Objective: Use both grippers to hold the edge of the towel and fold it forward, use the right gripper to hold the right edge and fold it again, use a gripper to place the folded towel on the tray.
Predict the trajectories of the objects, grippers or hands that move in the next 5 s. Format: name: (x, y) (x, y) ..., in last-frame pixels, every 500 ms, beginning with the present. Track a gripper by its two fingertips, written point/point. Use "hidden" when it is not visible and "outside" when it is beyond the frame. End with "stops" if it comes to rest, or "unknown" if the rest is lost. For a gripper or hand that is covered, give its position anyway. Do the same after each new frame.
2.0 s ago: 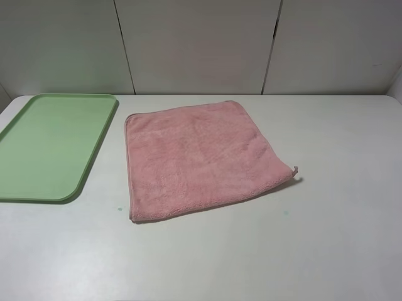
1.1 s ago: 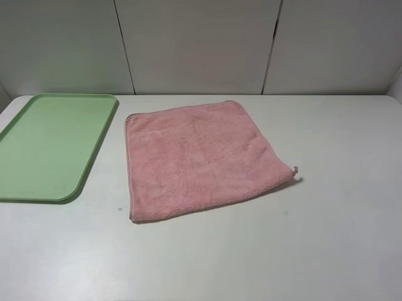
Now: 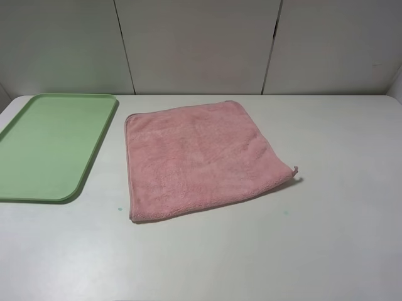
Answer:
left gripper: outside outside outside outside outside (62, 209)/(64, 131) (102, 219)/(106, 141) (143, 228)/(148, 152) (155, 232)/(161, 158) (152, 231)/(158, 163) (149, 231)/(156, 167)
right gripper: outside outside outside outside outside (401, 198)/(389, 132) (401, 198)/(389, 132) (401, 198)/(389, 132) (401, 199)/(385, 133) (401, 201)/(377, 136) (401, 203)/(370, 139)

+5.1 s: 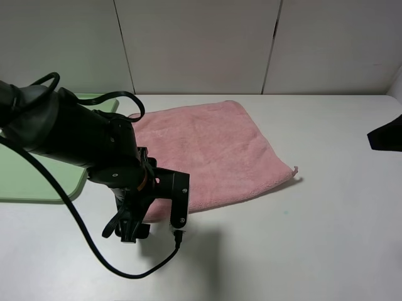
left gripper: (149, 231)/(155, 168) (150, 230)/(156, 168) (151, 230)/(157, 168) (152, 230)/(158, 167) (152, 230)/(158, 167) (152, 228)/(157, 170) (149, 223)/(154, 182) (147, 218)/(150, 195) (144, 210)/(145, 206) (144, 211)/(145, 206) (139, 213)/(140, 208)
right gripper: (401, 204)/(369, 139) (369, 182)/(362, 125) (328, 173)/(332, 123) (287, 182)/(286, 134) (282, 193)/(281, 149) (279, 196)/(280, 156) (279, 190)/(280, 160) (279, 185)/(281, 164) (279, 177)/(281, 171) stops

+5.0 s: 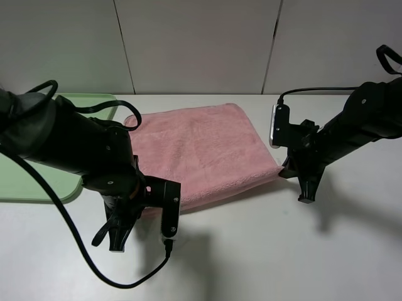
pink towel: (199, 159) (208, 159) (219, 161) (228, 165) (235, 169) (237, 170) (231, 168) (221, 169) (216, 169) (212, 169) (211, 168)
left gripper: (139, 213)/(140, 208) (150, 201)/(150, 197) (157, 195)/(158, 189) (155, 190)/(156, 185) (153, 190)/(154, 185) (150, 186)/(151, 181) (135, 169)/(137, 164) (120, 161)/(123, 158) (119, 157)/(122, 154) (120, 154)/(123, 151) (123, 152)/(126, 149)
right gripper: (279, 174)/(281, 169) (288, 170)/(290, 165) (304, 167)/(307, 161) (320, 166)/(323, 160) (332, 167)/(335, 161) (335, 166)/(338, 160) (330, 162)/(333, 157) (317, 152)/(320, 147) (304, 140)/(306, 135) (293, 134)/(295, 130) (285, 134)/(287, 129)

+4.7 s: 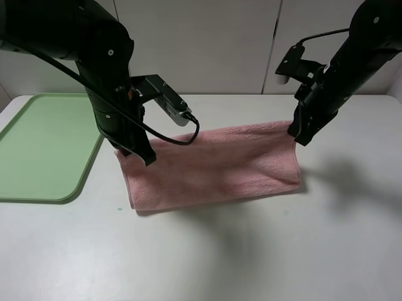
left gripper: (120, 152)/(123, 150) (125, 151)/(128, 149) (128, 147)/(131, 144) (129, 142)/(132, 139) (138, 144)/(126, 129) (149, 149)/(120, 120) (147, 151)/(118, 121) (136, 149)/(98, 117) (125, 115)/(72, 83) (112, 115)/(52, 97) (88, 119)/(26, 117)
right gripper: (288, 132)/(291, 128) (282, 135)/(285, 130) (275, 127)/(278, 124) (276, 128)/(279, 124) (275, 133)/(285, 130) (272, 139)/(292, 136) (270, 137)/(298, 123) (269, 139)/(304, 122) (269, 138)/(305, 126) (269, 141)/(306, 130) (266, 150)/(301, 138)

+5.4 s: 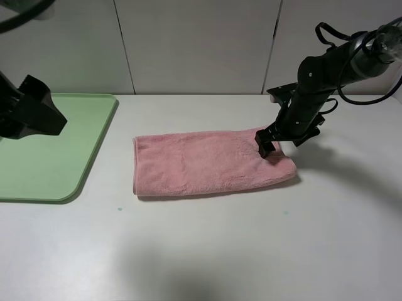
pink towel: (212, 163) (212, 163) (213, 163) (217, 163) (223, 163) (229, 163) (245, 162) (262, 155) (263, 148) (247, 150) (229, 152)
left gripper: (66, 123)/(3, 135) (65, 123)/(3, 135) (67, 122)/(4, 134) (67, 122)/(4, 134) (67, 122)/(4, 134) (67, 122)/(4, 134) (67, 122)/(4, 134) (67, 122)/(4, 135) (67, 123)/(3, 135) (64, 125)/(1, 138) (60, 129)/(0, 142)
right gripper: (263, 157)/(296, 146) (263, 157)/(296, 149) (263, 156)/(293, 151) (267, 155)/(289, 151) (275, 154)/(289, 151) (284, 153)/(290, 150) (299, 144)/(304, 141) (312, 126)/(317, 122) (299, 110)/(304, 106) (261, 110)/(266, 106) (224, 111)/(230, 107)

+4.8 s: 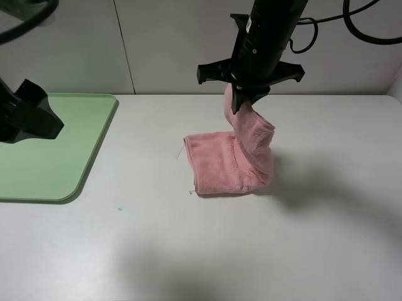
pink towel: (236, 152) (225, 154) (224, 158) (224, 160) (214, 162) stops
left gripper: (63, 127)/(0, 139) (57, 132)/(0, 144) (56, 133)/(0, 146) (55, 134)/(0, 147) (55, 134)/(0, 147) (56, 134)/(0, 146) (64, 133)/(2, 145) stops
right gripper: (234, 113)/(240, 108) (215, 115)/(222, 111) (208, 131)/(214, 127) (203, 139)/(210, 136) (179, 143)/(223, 137) (188, 143)/(234, 131) (209, 140)/(254, 119) (224, 118)/(269, 89) (253, 128)/(293, 116) (296, 165)/(332, 164) (344, 194)/(398, 149)

